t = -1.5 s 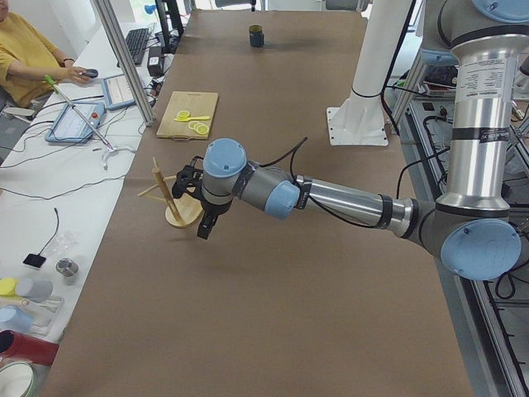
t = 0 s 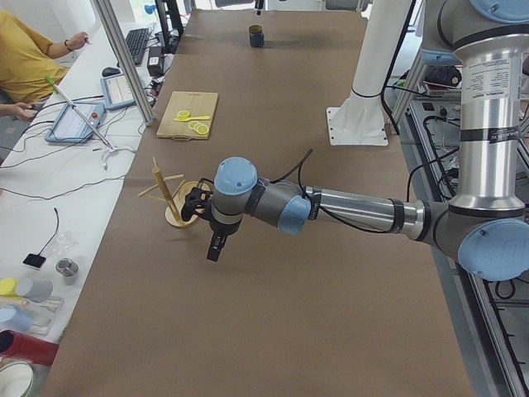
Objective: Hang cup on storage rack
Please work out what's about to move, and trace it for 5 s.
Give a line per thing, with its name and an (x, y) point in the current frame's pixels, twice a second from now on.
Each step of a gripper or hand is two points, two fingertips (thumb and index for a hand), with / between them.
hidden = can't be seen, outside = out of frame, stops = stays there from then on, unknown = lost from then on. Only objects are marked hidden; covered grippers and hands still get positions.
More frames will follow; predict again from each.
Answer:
dark blue mug with yellow interior: (256, 36) (256, 36) (256, 36) (256, 37) (255, 38) (251, 42) (249, 62) (252, 91) (253, 105) (254, 120) (254, 122)
hand on the left: (31, 106)/(37, 112) (33, 108)/(40, 110) (35, 110)/(43, 109) (36, 112)/(46, 108) (36, 111)/(46, 108) (29, 118)/(38, 114) (24, 124)/(32, 119) (23, 126)/(30, 122) (23, 127)/(30, 123) (23, 127)/(30, 125) (34, 114)/(43, 110)
hand on the right: (86, 40)/(89, 42) (88, 40)/(93, 40) (90, 40)/(98, 38) (92, 40)/(101, 37) (91, 40)/(100, 37) (90, 40)/(99, 38) stops
robot's left gripper: (214, 256)/(225, 230) (215, 256)/(225, 230) (214, 256)/(225, 229) (214, 255)/(225, 228) (215, 254)/(226, 227) (220, 255)/(231, 228) (221, 260)/(232, 233) (221, 262)/(232, 235) (221, 261)/(232, 234) (220, 260)/(231, 234) (218, 238)/(226, 211)
robot's right gripper: (257, 16)/(255, 9) (257, 18)/(255, 12) (254, 26)/(252, 20) (255, 33)/(253, 28) (253, 35)/(253, 33) (248, 34)/(248, 33) (249, 56)/(249, 56) (257, 93)/(257, 92) (257, 110)/(257, 110) (257, 113)/(259, 109) (253, 92)/(258, 86)

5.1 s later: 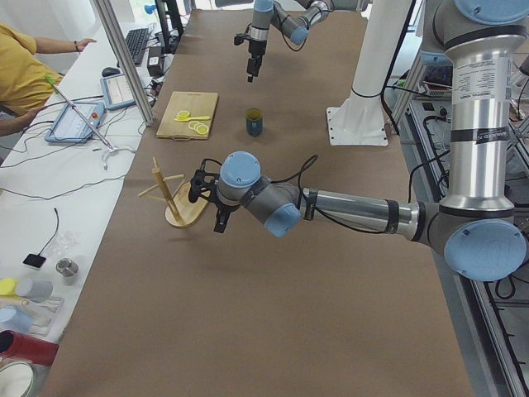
robot's left gripper: (218, 225)/(226, 199) (221, 169)/(222, 145) (228, 135)/(230, 114) (228, 128)/(238, 111) (228, 128)/(243, 116) (236, 129)/(254, 121) (240, 133)/(258, 125) (240, 134)/(256, 127) (247, 133)/(262, 127) (251, 131)/(259, 127) (252, 129)/(257, 127)
robot's right gripper: (252, 85)/(256, 80) (245, 62)/(248, 55) (243, 47)/(244, 40) (242, 43)/(243, 36) stops

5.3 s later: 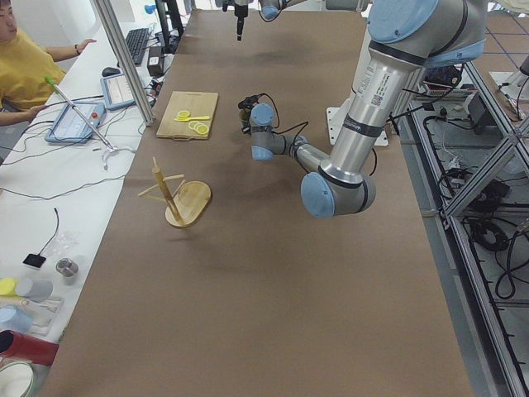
dark blue mug with yellow interior: (249, 118) (230, 116) (212, 115) (197, 123) (183, 135) (171, 139) (161, 136) (157, 141) (157, 150) (157, 158) (158, 165)
hand on the left: (37, 108)/(48, 105) (44, 96)/(52, 96) (50, 84)/(57, 87) (52, 81)/(59, 85) (53, 81)/(60, 85) (53, 81)/(60, 84) (53, 81)/(60, 84) (55, 79)/(62, 80) (58, 76)/(65, 74) stops
hand on the right: (88, 42)/(97, 41) (79, 54)/(88, 54) (71, 65)/(79, 66) (67, 70)/(75, 72) (65, 74)/(72, 76) (63, 75)/(70, 78) (63, 75)/(70, 78) (65, 77)/(70, 80) (68, 79)/(72, 84) stops
robot's left gripper: (253, 128)/(256, 126) (244, 121)/(247, 118) (227, 124)/(229, 120) (212, 130)/(213, 125) (200, 141)/(199, 136) (186, 137)/(183, 133) (176, 132)/(172, 130) (171, 136)/(168, 134) (171, 144)/(167, 143) (172, 152)/(168, 151) (179, 156)/(167, 153)

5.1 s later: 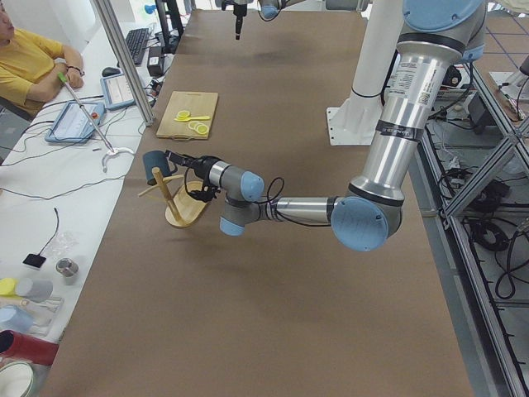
robot's left gripper: (181, 156)/(167, 153) (197, 165)/(181, 158) (210, 186)/(202, 168) (198, 210)/(202, 183) (175, 236)/(185, 209) (163, 255)/(174, 230) (164, 254)/(177, 228) (201, 243)/(208, 214) (218, 258)/(222, 228) (227, 274)/(231, 244) (229, 277)/(231, 248)
robot's right gripper: (238, 41)/(238, 35) (237, 41)/(238, 34) (237, 41)/(238, 35) (236, 41)/(237, 34) (235, 40)/(236, 33) (235, 40)/(235, 32) (235, 40)/(236, 33) (236, 39)/(237, 32) (239, 23)/(240, 18) (245, 12)/(246, 8) (247, 13)/(247, 8)

